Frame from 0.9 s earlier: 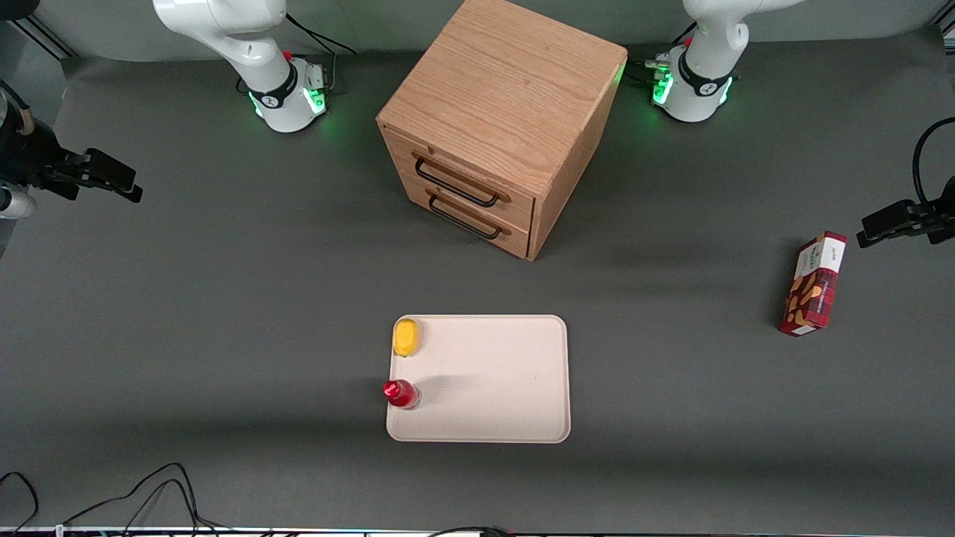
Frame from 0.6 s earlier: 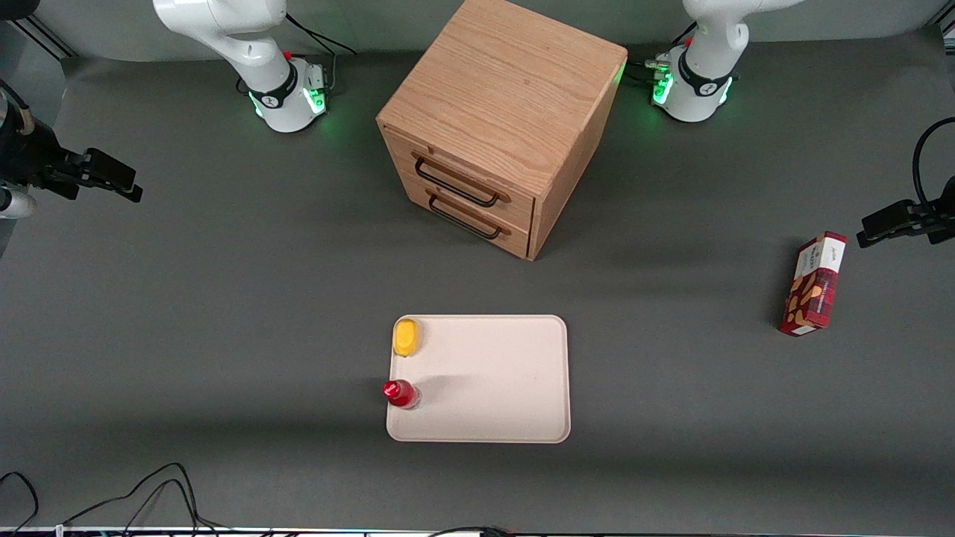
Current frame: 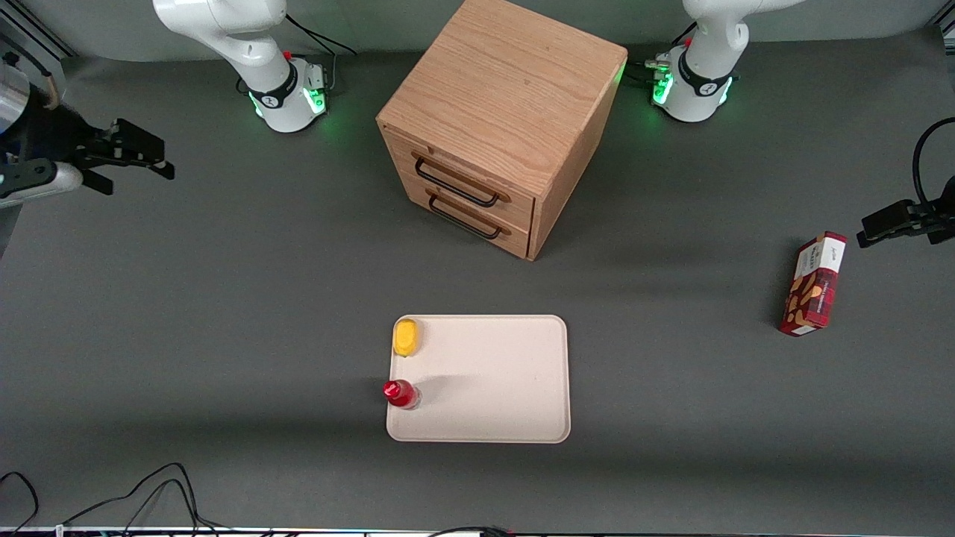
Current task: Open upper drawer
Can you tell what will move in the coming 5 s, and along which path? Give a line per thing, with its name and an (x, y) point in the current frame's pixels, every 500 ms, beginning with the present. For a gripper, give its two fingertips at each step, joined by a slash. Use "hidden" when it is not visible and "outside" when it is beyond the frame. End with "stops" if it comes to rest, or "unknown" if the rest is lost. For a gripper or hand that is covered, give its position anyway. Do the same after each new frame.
wooden upper drawer with black handle: (495, 128) (495, 128) (495, 128) (495, 128) (495, 128) (494, 131) (488, 141) (468, 171) (452, 196) (437, 221) (430, 232)
gripper: (117, 190)/(173, 175) (244, 202)/(289, 166) (362, 228)/(390, 186) (419, 232)/(444, 193) (434, 223)/(458, 185) (436, 221)/(459, 184) (421, 238)/(447, 203) (401, 271)/(428, 237) (384, 299)/(413, 267) (365, 326)/(394, 294) (350, 332)/(379, 299)

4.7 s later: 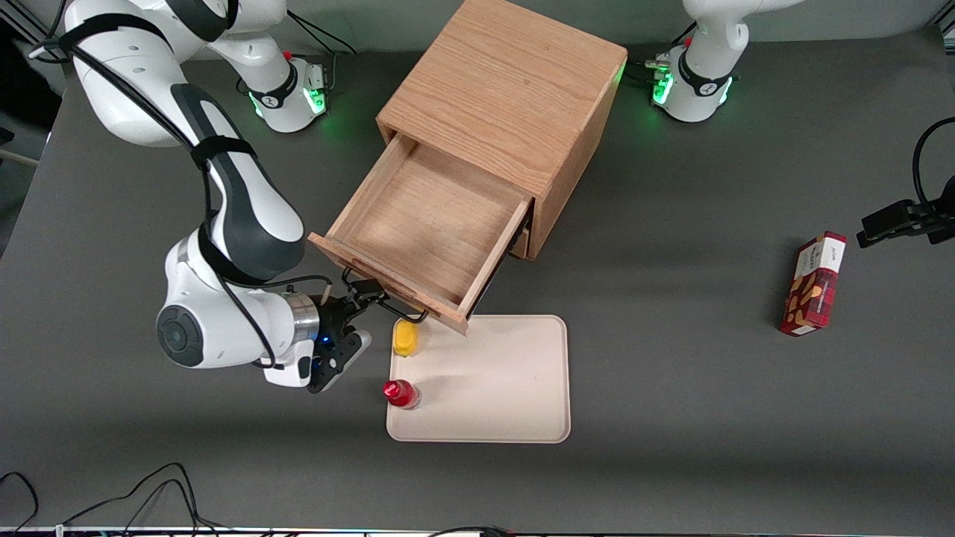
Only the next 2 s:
gripper: (358, 329)/(387, 297) (347, 336)/(375, 303) (331, 349)/(361, 315) (295, 338)/(329, 298) (162, 257)/(213, 225)

